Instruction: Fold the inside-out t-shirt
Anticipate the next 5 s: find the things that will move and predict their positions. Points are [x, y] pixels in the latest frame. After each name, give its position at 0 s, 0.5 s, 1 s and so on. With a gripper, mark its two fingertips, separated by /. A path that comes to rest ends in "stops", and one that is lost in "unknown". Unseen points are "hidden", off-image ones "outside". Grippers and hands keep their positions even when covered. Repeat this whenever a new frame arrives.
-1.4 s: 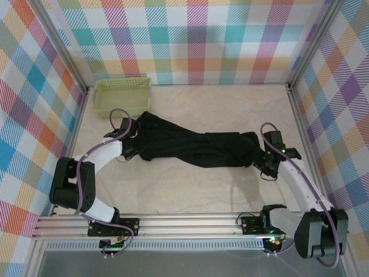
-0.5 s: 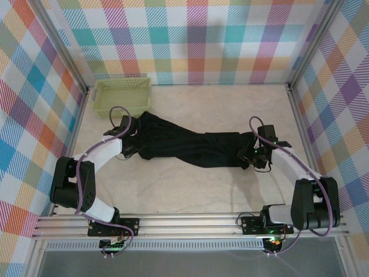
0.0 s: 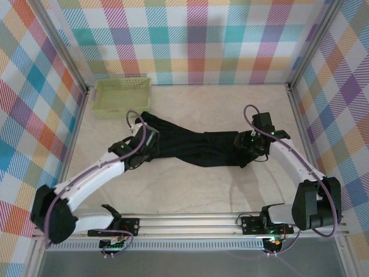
robot's left gripper: [141, 147]/[153, 145] [196, 156]/[210, 161] [224, 160]/[243, 169] [225, 154]/[228, 155] [221, 152]/[226, 154] [205, 148]/[215, 150] [226, 132]/[240, 135] [238, 135]/[240, 135] [222, 121]/[223, 121] [224, 123]/[228, 123] [225, 123]/[229, 123]
robot's right gripper: [239, 143]/[251, 148] [243, 141]/[247, 143] [240, 133]/[240, 134] [244, 133]/[244, 133] [239, 122]/[243, 124] [245, 134]/[253, 138] [242, 151]/[245, 153] [242, 157]/[243, 157] [243, 161]/[243, 162] [239, 158]/[247, 163] [229, 167]/[240, 172]

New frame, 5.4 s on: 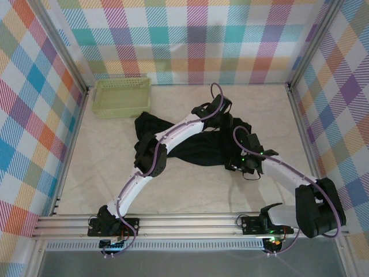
black t-shirt: [194, 142] [193, 143] [201, 147] [200, 147] [200, 147] [206, 145] [199, 127] [203, 152] [202, 153] [201, 153] [195, 148]
robot's left gripper: [225, 122]/[230, 122] [202, 118]/[220, 119] [138, 151]/[155, 144] [153, 167]/[163, 161] [159, 167]/[160, 166] [150, 143]/[151, 143] [120, 95]/[120, 95] [128, 146]/[128, 146] [126, 144]/[126, 144] [125, 141]/[125, 141] [119, 141]/[119, 141]
robot's right gripper: [232, 164]/[235, 165] [251, 146]/[251, 147] [261, 146]/[262, 146] [259, 147]/[260, 148] [260, 148]/[261, 148] [270, 130]/[270, 130] [281, 107]/[281, 107] [250, 158]/[253, 161] [246, 157]/[253, 163] [238, 154]/[252, 160] [255, 146]/[256, 146]

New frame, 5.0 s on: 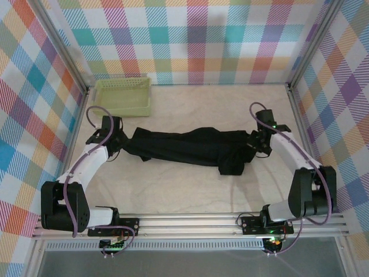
black t-shirt: [195, 148] [194, 149] [194, 149] [195, 149] [198, 153] [199, 156] [194, 151] [195, 152] [199, 155] [196, 151] [195, 148]
robot's left gripper: [119, 141]/[119, 141] [119, 143]/[119, 143] [121, 144]/[121, 144] [119, 145]/[119, 145] [115, 145]/[115, 145] [115, 145]/[115, 145] [116, 140]/[116, 139] [114, 137]/[114, 137] [115, 139]/[115, 139] [114, 135]/[114, 135] [116, 134]/[116, 134]
robot's right gripper: [256, 146]/[256, 146] [255, 149]/[262, 155] [236, 156]/[245, 161] [244, 162]/[244, 162] [245, 185]/[251, 189] [231, 183]/[241, 189] [225, 159]/[226, 159] [232, 183]/[240, 189] [223, 186]/[232, 191] [224, 152]/[233, 158] [226, 164]/[235, 166]

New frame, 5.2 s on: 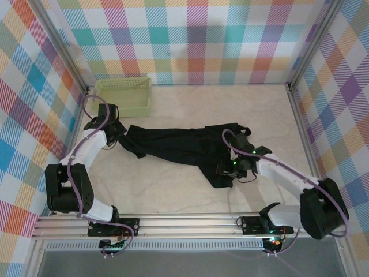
robot's right gripper: [220, 171]/[228, 173] [226, 156]/[235, 160] [236, 171]/[242, 173] [234, 173]/[241, 175] [236, 165]/[238, 166] [239, 163]/[239, 163] [246, 164]/[246, 164] [238, 143]/[241, 144] [237, 135]/[243, 139] [238, 141]/[244, 144] [243, 139]/[243, 140]

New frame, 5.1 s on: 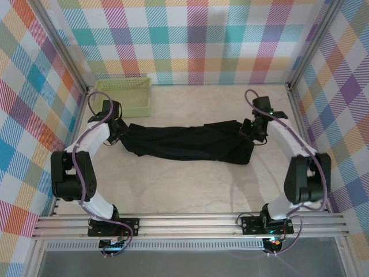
black t-shirt: [192, 143] [207, 121] [215, 100] [221, 79] [227, 59] [218, 110] [215, 125] [213, 132] [212, 135] stops
robot's left gripper: [120, 134]/[121, 134] [113, 104]/[113, 104] [121, 92]/[121, 92] [135, 69]/[135, 69] [128, 29]/[128, 29] [151, 113]/[151, 113] [138, 164]/[138, 164] [141, 141]/[141, 141] [144, 130]/[145, 130] [137, 137]/[150, 132] [142, 158]/[152, 156]
robot's right gripper: [245, 135]/[245, 135] [303, 71]/[303, 72] [309, 71]/[309, 71] [284, 45]/[284, 46] [320, 9]/[320, 10] [283, 108]/[284, 109] [287, 168]/[287, 168] [278, 143]/[278, 144] [273, 121]/[273, 122] [267, 124]/[277, 132] [270, 155]/[281, 164]

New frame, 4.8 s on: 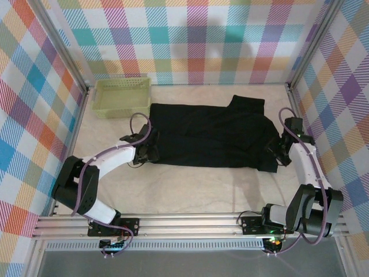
black t-shirt: [212, 135] [212, 135] [211, 135] [210, 135] [209, 136] [207, 136] [206, 137] [207, 137] [208, 139] [212, 147] [213, 148]
robot's left gripper: [141, 158]/[153, 155] [145, 154]/[147, 154] [137, 148]/[137, 148] [134, 153]/[134, 153] [133, 152]/[133, 152] [132, 152]/[132, 152] [127, 153]/[131, 151] [146, 137]/[154, 136] [153, 161]/[160, 160] [159, 153]/[171, 150] [152, 124]/[164, 121]
robot's right gripper: [270, 149]/[281, 158] [267, 155]/[276, 165] [275, 157]/[275, 158] [271, 153]/[278, 160] [267, 160]/[274, 171] [265, 166]/[267, 168] [272, 160]/[277, 167] [242, 146]/[250, 153] [255, 153]/[262, 163] [271, 140]/[280, 151] [258, 107]/[268, 114]

